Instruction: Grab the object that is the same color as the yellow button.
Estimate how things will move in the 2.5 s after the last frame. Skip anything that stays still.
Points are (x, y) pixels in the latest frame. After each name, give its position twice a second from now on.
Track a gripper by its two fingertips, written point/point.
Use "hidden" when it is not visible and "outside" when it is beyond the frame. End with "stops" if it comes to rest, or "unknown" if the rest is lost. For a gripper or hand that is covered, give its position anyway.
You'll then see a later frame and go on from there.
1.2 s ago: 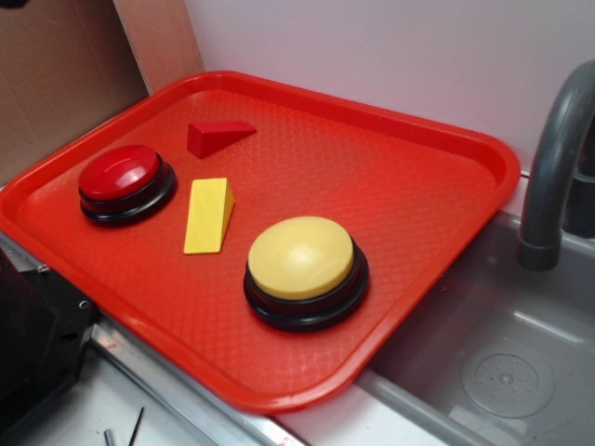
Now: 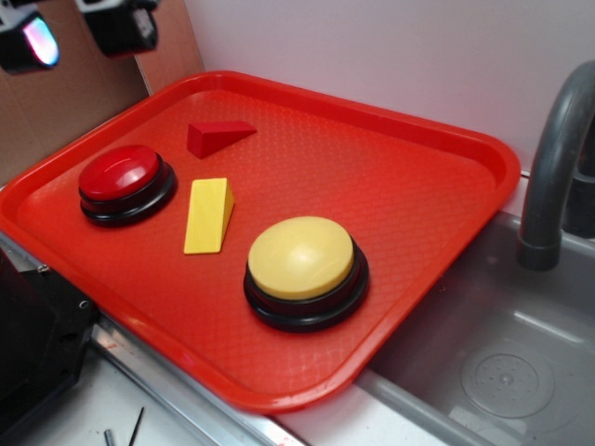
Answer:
yellow wedge block: (209, 215) (218, 213) (227, 212) (235, 211) (234, 212) (193, 168)
robot's right gripper: (60, 71)/(140, 56) (134, 141)/(211, 130) (172, 197)/(245, 190) (205, 221)/(273, 215) (216, 225)/(271, 218) (180, 198)/(238, 195)

